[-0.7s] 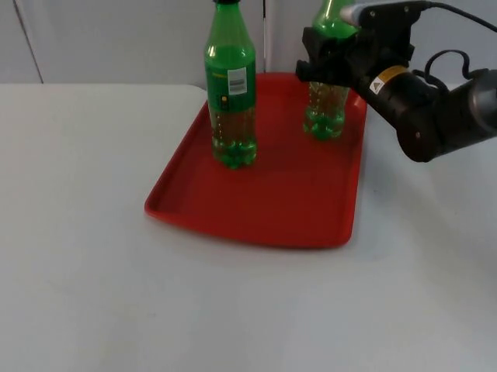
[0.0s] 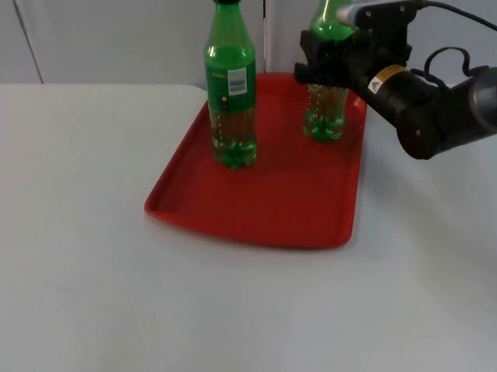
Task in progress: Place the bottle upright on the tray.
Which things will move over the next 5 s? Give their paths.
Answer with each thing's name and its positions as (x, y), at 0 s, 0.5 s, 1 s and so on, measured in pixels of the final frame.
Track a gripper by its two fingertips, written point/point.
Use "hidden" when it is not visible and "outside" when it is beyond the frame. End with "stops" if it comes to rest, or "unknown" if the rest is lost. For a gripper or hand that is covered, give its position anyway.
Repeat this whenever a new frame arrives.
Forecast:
robot's right gripper: (312, 27)/(339, 22) (304, 30)/(343, 22) (303, 31)/(344, 23) (298, 48)/(348, 40) (309, 62)/(360, 55) (329, 103)/(385, 91) (319, 124)/(374, 113) (353, 134)/(413, 121) (408, 144)/(473, 125) (464, 72)/outside outside

